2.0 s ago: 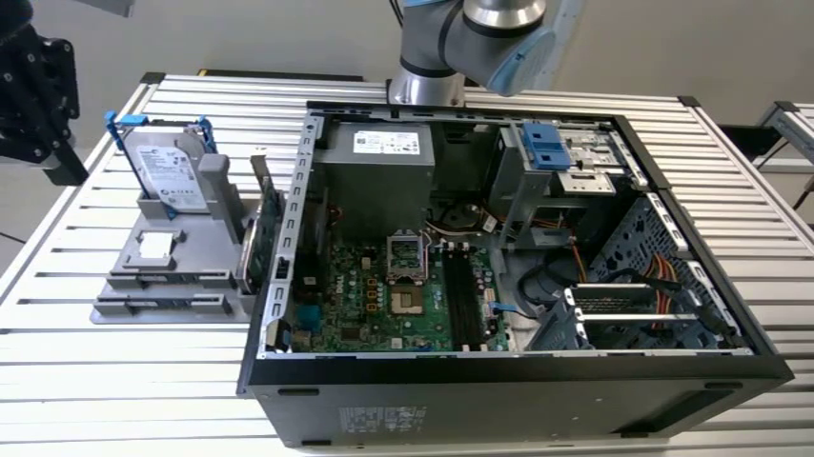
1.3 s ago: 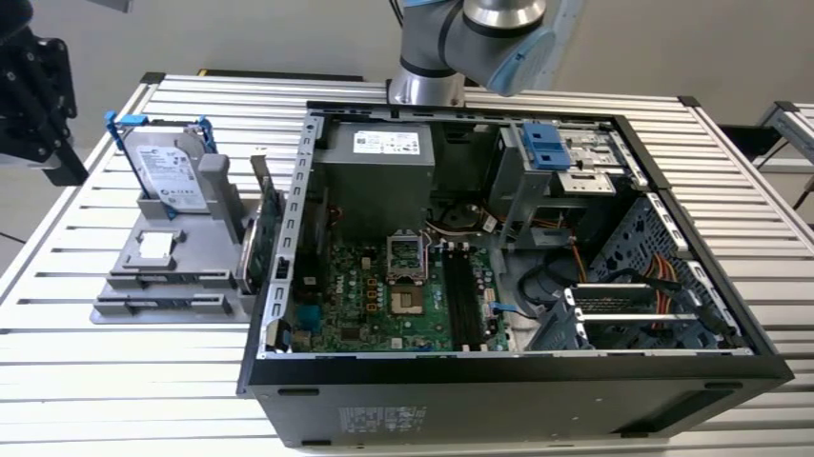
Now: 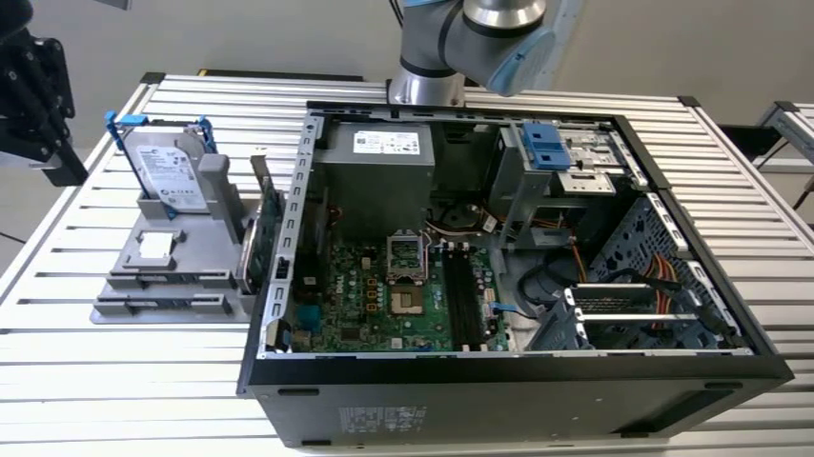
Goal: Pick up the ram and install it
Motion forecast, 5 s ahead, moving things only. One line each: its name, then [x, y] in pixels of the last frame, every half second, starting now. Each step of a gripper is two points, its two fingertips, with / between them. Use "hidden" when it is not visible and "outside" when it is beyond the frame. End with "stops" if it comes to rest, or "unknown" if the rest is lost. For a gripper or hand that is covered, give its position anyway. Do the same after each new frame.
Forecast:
gripper: [72, 179]/[72, 179] [72, 179]/[72, 179] [80, 134]/[45, 206] [80, 134]/[45, 206] [80, 134]/[45, 206] [80, 134]/[46, 206] [82, 136]/[47, 208] [88, 141]/[50, 213] [91, 144]/[52, 215] [95, 147]/[55, 218] [98, 150]/[58, 222]

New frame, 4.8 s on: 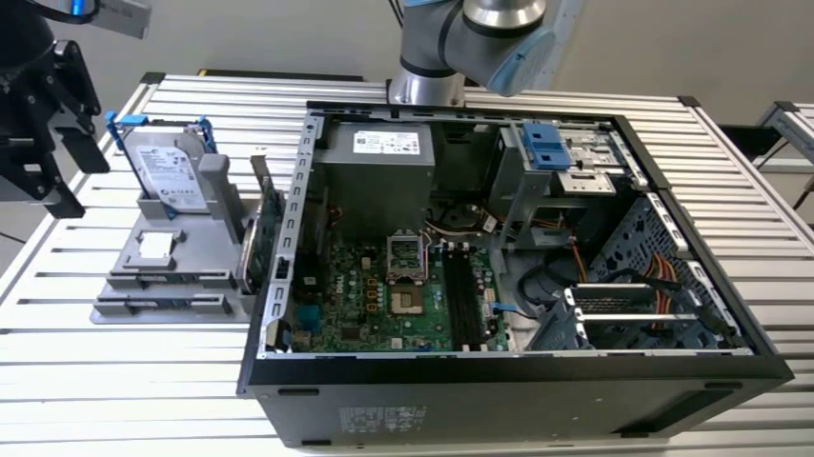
gripper: [97, 149]/[56, 220] [100, 153]/[60, 224] [103, 157]/[63, 228] [105, 160]/[66, 231] [108, 164]/[69, 235] [110, 168]/[73, 239] [113, 172]/[76, 243] [116, 176]/[79, 247] [118, 180]/[82, 250] [121, 184]/[85, 254] [123, 188]/[88, 257]

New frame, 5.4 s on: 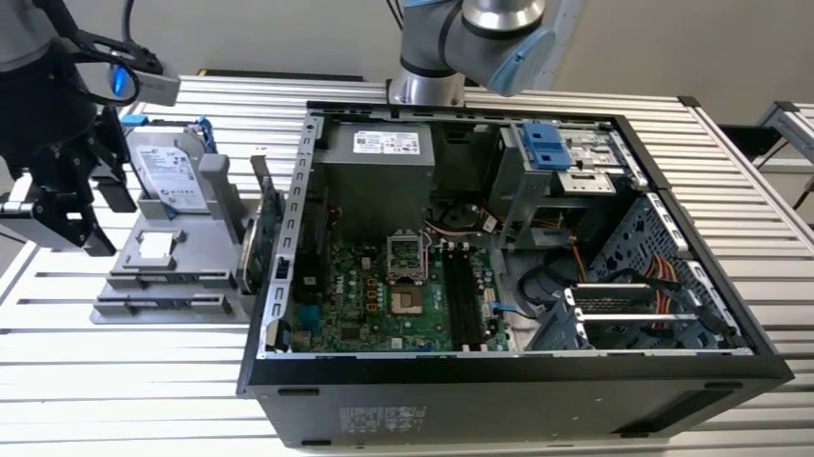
gripper: [125, 190]/[91, 260] [128, 194]/[94, 263] [130, 197]/[97, 266] [132, 201]/[99, 270] [134, 204]/[102, 273] [136, 207]/[105, 275] [138, 210]/[107, 278] [140, 213]/[110, 281] [142, 216]/[112, 284] [144, 219]/[114, 286] [146, 222]/[117, 289]

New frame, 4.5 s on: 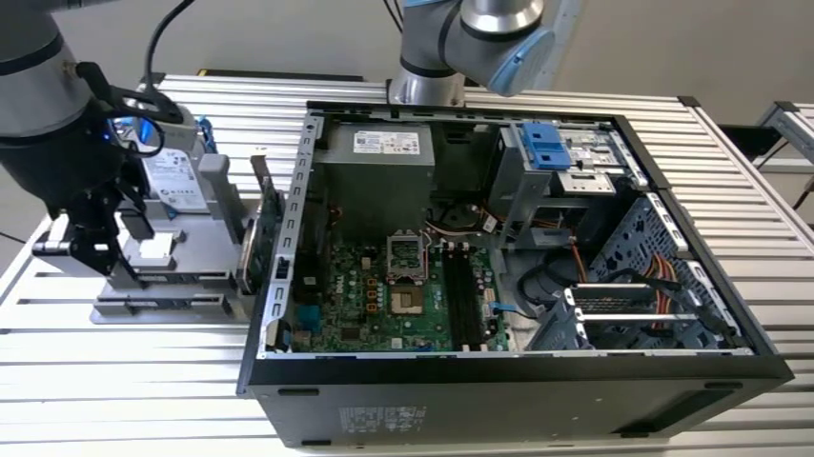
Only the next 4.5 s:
gripper: [144, 219]/[114, 286] [146, 222]/[117, 289] [149, 225]/[119, 292] [151, 228]/[121, 294] [154, 230]/[124, 296] [157, 232]/[128, 298] [160, 235]/[132, 301] [163, 238]/[135, 303] [165, 241]/[137, 306] [167, 244]/[140, 309]

